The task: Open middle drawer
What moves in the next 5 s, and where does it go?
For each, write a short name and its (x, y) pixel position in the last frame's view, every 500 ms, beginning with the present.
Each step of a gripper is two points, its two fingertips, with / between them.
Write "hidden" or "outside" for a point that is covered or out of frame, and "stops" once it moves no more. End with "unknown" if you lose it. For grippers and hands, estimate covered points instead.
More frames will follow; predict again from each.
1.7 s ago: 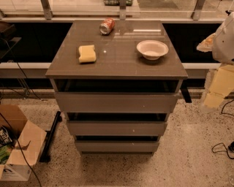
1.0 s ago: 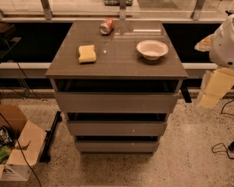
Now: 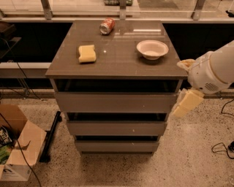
robot gripper: (172, 117)/(177, 64) (168, 121)/(174, 74) (163, 129)/(171, 86) (158, 139)/(169, 97) (153, 148)/(166, 109) (149, 149)/(164, 112) (146, 149)/(162, 115) (141, 148)/(158, 116) (135, 146)/(153, 117) (132, 145)/(150, 118) (132, 142)/(149, 118)

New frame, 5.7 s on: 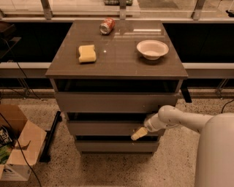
gray middle drawer: (117, 125) (116, 127) (116, 131) (116, 134) (116, 133) (116, 133) (116, 135) (116, 138) (116, 141) stops
robot gripper: (132, 138)/(147, 117) (135, 139)/(147, 121) (137, 142)/(145, 127) (138, 144)/(143, 132) (135, 144)/(143, 130) (137, 151)/(145, 133) (140, 149)/(147, 136) (140, 155)/(146, 138) (139, 167)/(147, 141) (139, 172)/(145, 144) (141, 183)/(145, 150)

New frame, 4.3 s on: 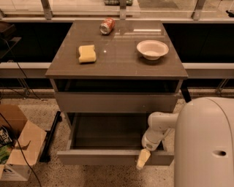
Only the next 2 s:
gray middle drawer: (116, 141) (116, 142) (116, 143) (116, 145) (116, 148)
robot gripper: (139, 168)/(146, 142) (141, 179)/(145, 148) (142, 184)/(146, 152) (144, 185)/(147, 156) (145, 185)/(148, 161)

